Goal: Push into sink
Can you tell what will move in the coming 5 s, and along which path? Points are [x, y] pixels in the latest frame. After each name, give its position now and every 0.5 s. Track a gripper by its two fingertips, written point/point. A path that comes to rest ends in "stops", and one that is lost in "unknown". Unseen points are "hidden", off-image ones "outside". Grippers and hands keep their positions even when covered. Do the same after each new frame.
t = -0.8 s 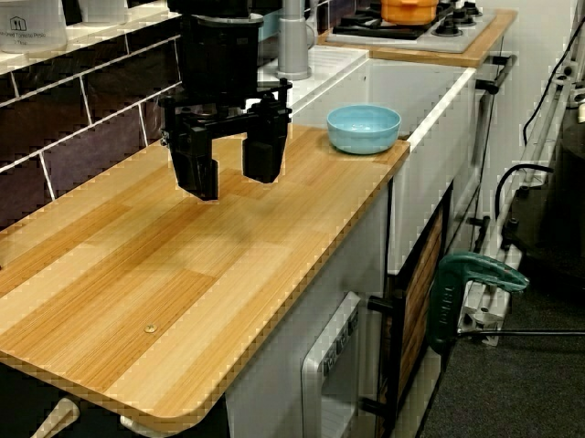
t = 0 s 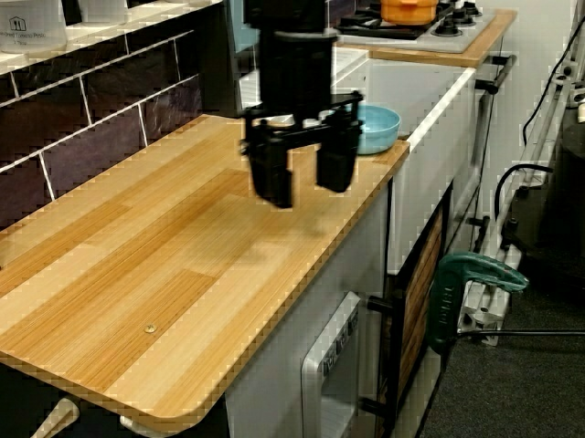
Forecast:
light blue bowl: [364, 129] [364, 129] [364, 129] [364, 129] [364, 129] [363, 128] [360, 127] [355, 125] [343, 120] [333, 116] hidden
black robot gripper: [280, 204]/[333, 189] [303, 180]/[353, 171] [326, 156]/[374, 154] [340, 147]/[386, 147] [347, 147]/[393, 147] [353, 143]/[400, 144] [351, 139]/[396, 140] [348, 134]/[392, 134] [334, 136]/[378, 135] [319, 138]/[364, 135] [315, 127]/[363, 127]

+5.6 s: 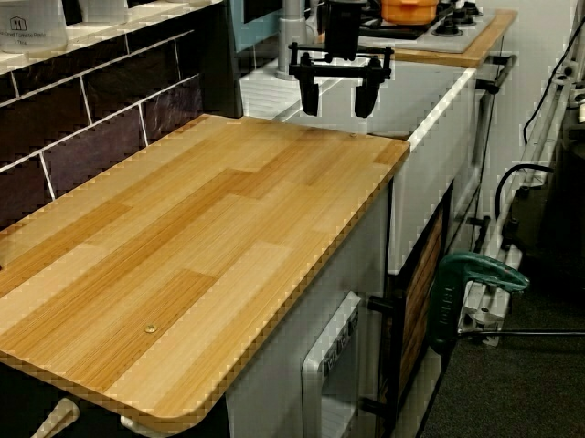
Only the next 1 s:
black robot gripper: [311, 115]/[362, 117] [305, 110]/[356, 112] [302, 107]/[353, 109]

